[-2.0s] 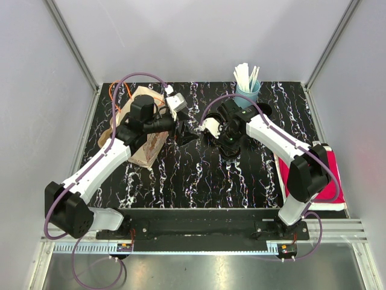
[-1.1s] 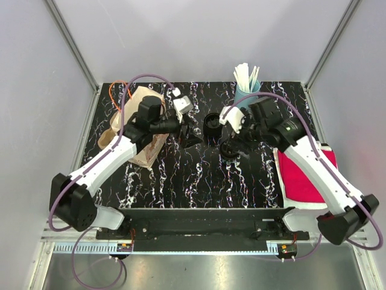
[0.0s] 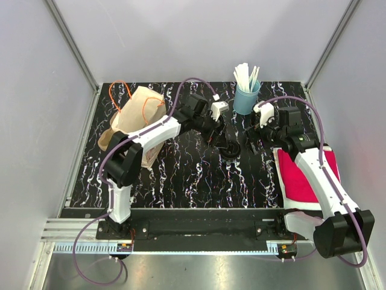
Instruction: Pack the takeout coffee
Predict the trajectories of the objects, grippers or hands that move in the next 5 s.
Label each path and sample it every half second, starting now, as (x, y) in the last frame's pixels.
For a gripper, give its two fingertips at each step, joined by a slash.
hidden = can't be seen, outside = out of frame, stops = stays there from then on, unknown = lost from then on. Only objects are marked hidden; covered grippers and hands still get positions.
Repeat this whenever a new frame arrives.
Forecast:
robot's left gripper: (218, 137)/(228, 146) (220, 140)/(229, 148) (219, 143)/(228, 148) (221, 140)/(229, 145) (221, 141)/(229, 146) (222, 142)/(229, 146) (224, 144)/(230, 148) (225, 144)/(231, 148) (226, 145)/(231, 149) stops
robot's right gripper: (247, 144)/(263, 134) (246, 145)/(261, 135) (244, 146)/(257, 137) (241, 148)/(253, 140) (240, 149)/(251, 141) (242, 142)/(248, 140) (240, 145)/(243, 145) (241, 146)/(242, 146) (240, 147)/(241, 147) (241, 145)/(242, 145) (240, 139)/(242, 139)

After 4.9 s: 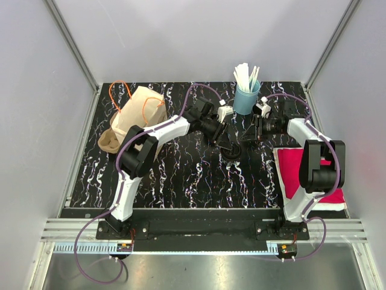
robot's right gripper: (241, 139)/(242, 139) (237, 139)/(240, 140) (233, 141)/(235, 141) (234, 142)/(235, 142) (234, 142)/(235, 142) (234, 143)/(236, 143) (234, 144)/(236, 143) (234, 144)/(235, 143) (234, 144)/(237, 141) (235, 144)/(242, 140) (240, 139)/(250, 134)

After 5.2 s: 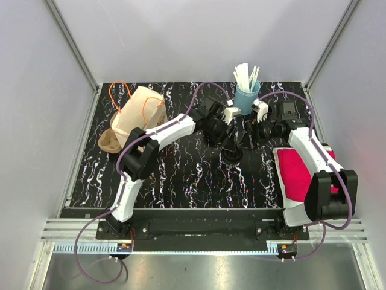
robot's left gripper: (228, 144)/(234, 150) (227, 144)/(234, 150) (222, 138)/(230, 143) (214, 141)/(221, 144) (217, 140)/(224, 144) (217, 144)/(224, 147) (218, 145)/(223, 148) (218, 146)/(223, 149) (219, 139)/(224, 142) (222, 143)/(227, 146) (222, 143)/(226, 145)
robot's right gripper: (239, 145)/(248, 140) (237, 150)/(246, 148) (236, 150)/(245, 148) (236, 150)/(244, 150) (235, 151)/(241, 150) (234, 151)/(239, 151) (234, 151)/(238, 151) (233, 152)/(238, 151) stops

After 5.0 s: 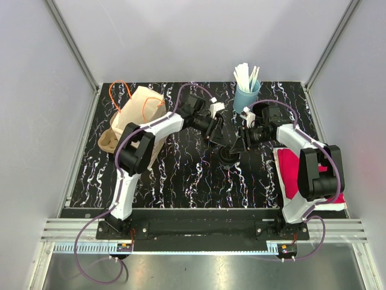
robot's left gripper: (222, 143)/(226, 145) (222, 143)/(226, 144) (222, 144)/(225, 146) (222, 146)/(225, 148) (222, 147)/(225, 149) (218, 144)/(223, 147) (213, 144)/(218, 147) (212, 153)/(215, 155) (213, 153)/(216, 155) stops

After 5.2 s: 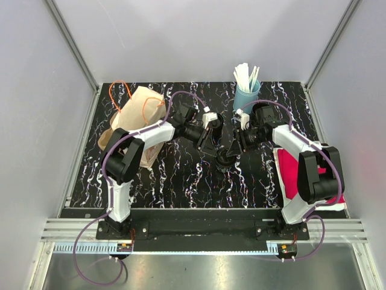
robot's left gripper: (215, 155)/(217, 156) (216, 156)/(218, 157) (218, 158)/(219, 159) (216, 155)/(219, 158) (212, 158)/(216, 162) (215, 157)/(219, 162) (218, 156)/(223, 162) stops

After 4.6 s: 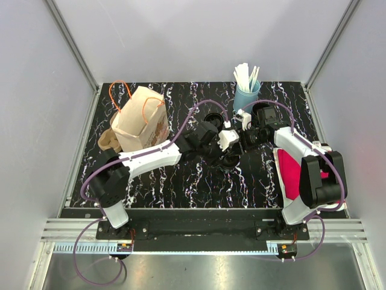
black lidded coffee cup: (229, 161) (231, 160) (232, 159) (231, 160) (230, 161) (231, 161) (232, 160) (233, 159) (237, 156) (241, 152) (243, 150)
robot's left gripper: (219, 157)/(223, 163) (221, 157)/(224, 163) (222, 155)/(225, 161) (214, 137)/(220, 147) (212, 143)/(218, 154) (214, 155)/(218, 165) (217, 162)/(220, 172) (220, 161)/(223, 171) (223, 152)/(227, 161) (226, 142)/(231, 151) (211, 127)/(220, 141)
robot's right gripper: (230, 155)/(234, 153) (231, 154)/(235, 152) (232, 152)/(236, 150) (231, 153)/(236, 150) (232, 154)/(241, 149) (239, 146)/(249, 139) (249, 154)/(258, 143) (252, 158)/(263, 147) (252, 158)/(263, 146) (253, 155)/(264, 144) (252, 152)/(263, 142)

